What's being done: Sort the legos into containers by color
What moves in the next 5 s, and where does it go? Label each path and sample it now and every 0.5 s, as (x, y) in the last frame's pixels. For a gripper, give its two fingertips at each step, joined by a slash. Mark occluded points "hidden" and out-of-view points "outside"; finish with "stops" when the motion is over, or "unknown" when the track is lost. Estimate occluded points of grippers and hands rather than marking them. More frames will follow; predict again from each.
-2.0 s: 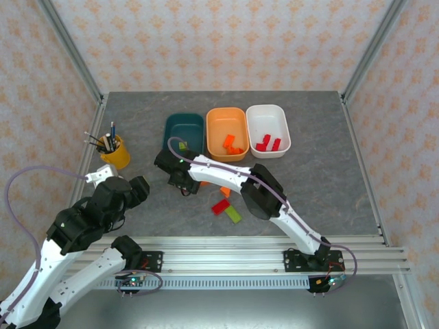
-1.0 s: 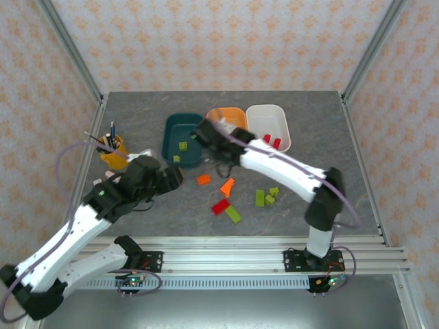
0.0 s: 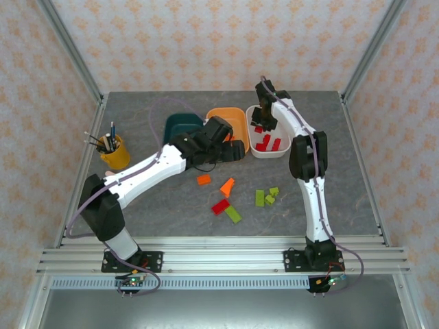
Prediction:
long green lego brick: (233, 214) (233, 214) (233, 214) (233, 214) (233, 214) (233, 213) (233, 189) (196, 149) (190, 150) stops
robot's left gripper: (220, 153)/(240, 151) (233, 167)/(252, 168) (231, 201)/(250, 201) (229, 219)/(247, 212) (227, 219)/(238, 213) (228, 218)/(235, 215) (234, 191)/(241, 188) (188, 144)/(195, 141) (187, 151)/(193, 150) (183, 153)/(195, 152) (178, 139)/(197, 136)
robot's right gripper: (256, 126)/(263, 128) (259, 114)/(270, 118) (273, 158)/(286, 162) (278, 181)/(292, 186) (284, 185)/(297, 190) (283, 185)/(296, 191) (284, 178)/(297, 183) (237, 161)/(249, 164) (218, 145)/(230, 149) (226, 160)/(239, 165) (224, 175)/(237, 181)

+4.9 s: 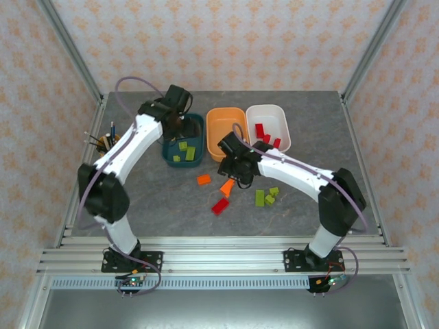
orange sloped lego brick: (227, 187) (227, 187) (227, 175) (226, 151) (222, 140) (220, 135) stops
long green lego brick: (260, 198) (260, 198) (260, 198) (260, 198) (260, 198) (260, 198) (260, 198) (260, 198) (259, 198) (255, 200) (248, 191)
robot's left gripper: (176, 136)/(195, 133) (173, 169)/(192, 166) (169, 176)/(187, 171) (174, 172)/(193, 167) (175, 168)/(194, 163) (178, 168)/(197, 163) (221, 178)/(239, 177) (248, 191)/(264, 191) (250, 193)/(264, 193) (249, 198)/(259, 198) (248, 194)/(255, 194)
robot's right gripper: (225, 172)/(238, 177) (225, 183)/(236, 188) (229, 182)/(233, 184) (228, 130)/(233, 132) (217, 126)/(221, 128) (217, 126)/(227, 130) (266, 145)/(278, 150) (289, 188)/(303, 196) (290, 188)/(303, 197) (289, 188)/(302, 197) (285, 187)/(298, 196)

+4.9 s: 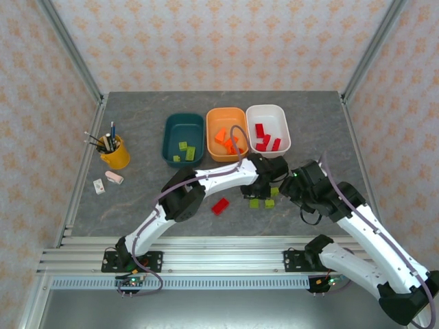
long green lego brick: (254, 200) (222, 154) (197, 140) (188, 135) (189, 135) (190, 136) (191, 136) (191, 136) (191, 136) hidden hidden
red lego brick: (220, 206) (220, 206) (220, 206) (220, 206) (220, 206) (220, 206) (220, 206) (220, 206) (233, 189) (275, 137) (273, 125)
robot's left gripper: (250, 196)/(257, 196) (216, 150)/(223, 149) (181, 133)/(187, 131) (186, 133)/(193, 131) (181, 133)/(194, 129) (175, 147)/(196, 142) (159, 179)/(180, 173) (157, 182)/(177, 177) (167, 181)/(187, 177) (201, 149)/(221, 144) (217, 139)/(236, 134)
robot's right gripper: (285, 188)/(298, 196) (268, 174)/(281, 180) (226, 148)/(238, 153) (222, 144)/(234, 150) (225, 156)/(239, 160) (218, 187)/(234, 193) (214, 199)/(228, 209) (216, 205)/(223, 211) (224, 188)/(230, 192) (275, 125)/(281, 128) (271, 123)/(277, 124)

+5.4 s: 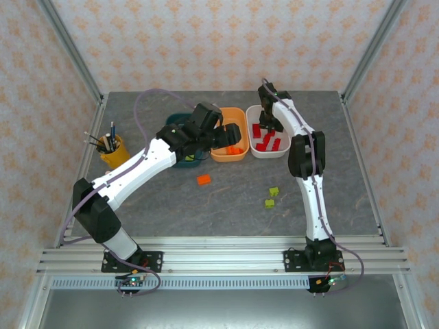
small green lego brick: (270, 204) (270, 204) (270, 204) (269, 203) (265, 201) (262, 199) (198, 147) (179, 132) (178, 134) stops
robot's left gripper: (217, 140)/(236, 134) (226, 155)/(245, 151) (251, 191)/(272, 190) (259, 204)/(277, 203) (263, 204)/(273, 204) (258, 198)/(266, 198) (200, 146)/(208, 143) (175, 134)/(182, 131) (174, 137)/(180, 135) (172, 138)/(183, 135) (153, 132)/(170, 124)
robot's right gripper: (267, 128)/(277, 130) (274, 116)/(288, 121) (297, 176)/(313, 186) (305, 200)/(320, 212) (308, 205)/(322, 217) (302, 201)/(315, 212) (273, 172)/(285, 181) (225, 151)/(238, 157) (218, 147)/(232, 152) (221, 150)/(235, 156) (199, 173)/(221, 172)

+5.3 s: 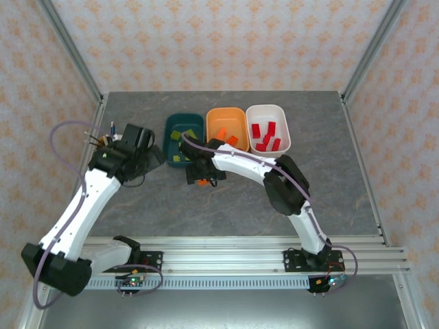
orange rectangular lego brick: (204, 180) (204, 179) (207, 171) (223, 130) (226, 124) stops
robot's left gripper: (138, 167)/(157, 157) (131, 180)/(149, 169) (150, 177)/(167, 167) (177, 159)/(193, 150) (185, 152)/(202, 144) (184, 152)/(201, 145) (218, 163)/(236, 161) (252, 187)/(271, 186) (262, 194)/(280, 192) (268, 194)/(278, 192) (261, 188)/(269, 187)
robot's right gripper: (195, 180)/(216, 176) (199, 182)/(212, 179) (203, 170)/(214, 169) (224, 123)/(233, 125) (223, 119)/(231, 123) (222, 115)/(235, 122) (260, 124)/(275, 133) (298, 187)/(314, 197) (306, 202)/(322, 214) (305, 202)/(321, 214) (297, 193)/(312, 204)

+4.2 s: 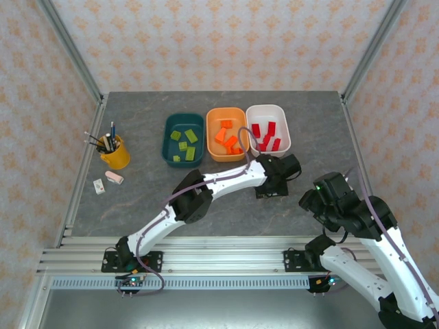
small green lego brick: hidden hidden hidden (185, 142) (175, 146) (174, 151) stops
robot's left gripper: (264, 194)/(280, 193) (269, 193)/(277, 192) (241, 166)/(249, 165) (177, 139)/(184, 135) (169, 147)/(177, 146) (168, 152)/(177, 152) (167, 147)/(180, 146) (141, 150)/(166, 140) (108, 184)/(135, 172) (117, 174)/(144, 170) (125, 160)/(149, 156)
robot's right gripper: (306, 202)/(321, 214) (305, 202)/(321, 213) (283, 181)/(298, 189) (224, 161)/(240, 165) (207, 153)/(222, 157) (209, 153)/(224, 158) (209, 154)/(225, 158) (242, 144)/(268, 148) (293, 164)/(320, 172) (299, 159)/(325, 165) (301, 151)/(324, 158)

